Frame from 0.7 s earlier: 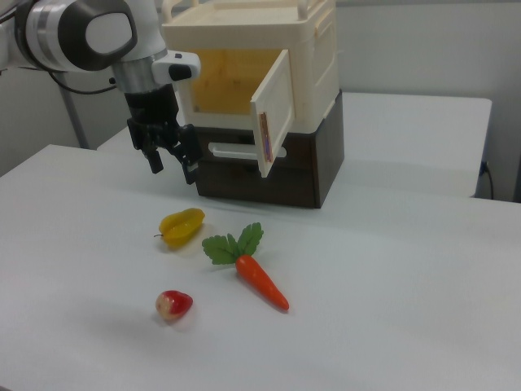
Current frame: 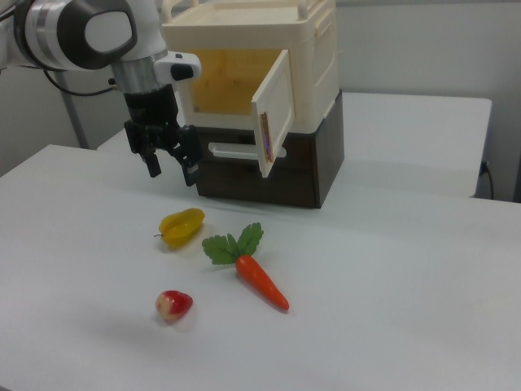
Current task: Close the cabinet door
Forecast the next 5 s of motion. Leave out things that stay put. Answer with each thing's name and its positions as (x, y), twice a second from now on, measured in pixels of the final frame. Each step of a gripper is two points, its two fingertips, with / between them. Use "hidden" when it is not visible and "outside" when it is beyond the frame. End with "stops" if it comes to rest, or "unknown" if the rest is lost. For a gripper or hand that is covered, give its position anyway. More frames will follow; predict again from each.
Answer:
cream cabinet door: (274, 111) (274, 111) (274, 111) (274, 111) (274, 111) (268, 110) (250, 106) (238, 100) (235, 92) (235, 88) (236, 86)
gripper: (192, 184)/(158, 176) (183, 188)/(176, 186) (191, 186)/(190, 186) (223, 180)/(223, 180) (287, 166)/(287, 167) (306, 156)/(306, 156) (276, 144)/(276, 145) (234, 134)/(233, 134) (223, 117)/(222, 117) (217, 105)/(217, 105) (219, 102)/(219, 102)

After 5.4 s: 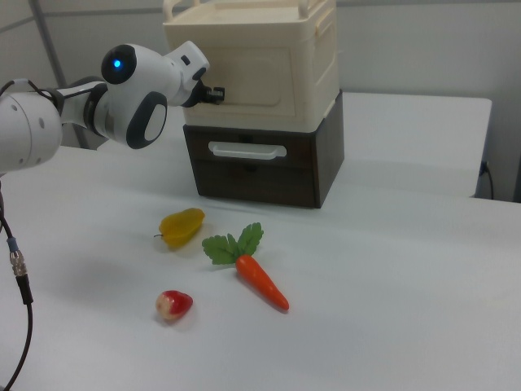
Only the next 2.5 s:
gripper: (217, 101)/(217, 101) (219, 104)/(219, 104) (201, 139)/(197, 138) (170, 172)/(161, 169) (188, 180)/(156, 169) (205, 180)/(172, 168)

